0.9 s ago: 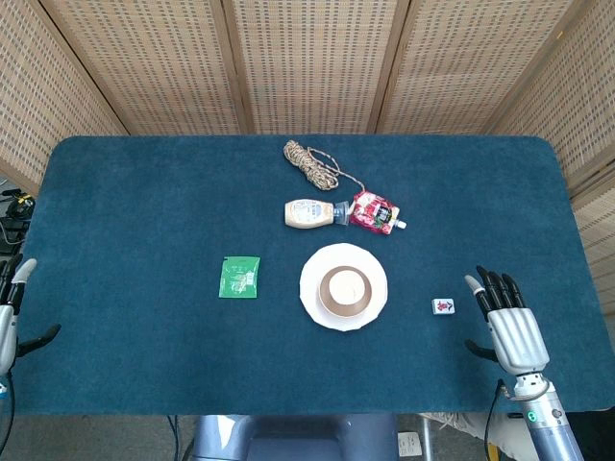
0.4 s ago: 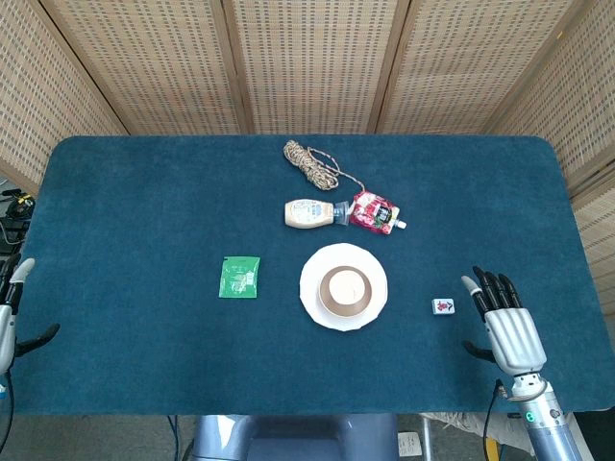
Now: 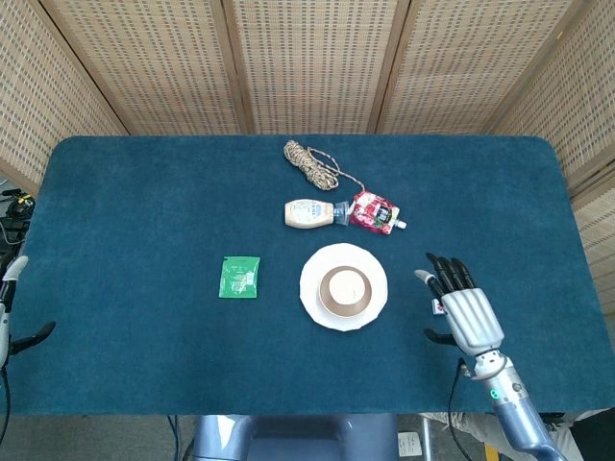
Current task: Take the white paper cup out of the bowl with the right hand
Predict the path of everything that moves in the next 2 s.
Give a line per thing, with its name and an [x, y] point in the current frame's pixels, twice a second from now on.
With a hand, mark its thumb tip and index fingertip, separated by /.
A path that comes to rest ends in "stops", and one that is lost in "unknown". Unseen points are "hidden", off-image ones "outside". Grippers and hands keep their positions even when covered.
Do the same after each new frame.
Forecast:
white paper cup: [347, 287] [347, 287] [346, 288] [343, 288] [388, 252]
right robot hand: [425, 331]/[416, 272] [380, 319]/[364, 262] [357, 310]/[341, 261] [349, 303]/[341, 263] [392, 271]/[390, 227]

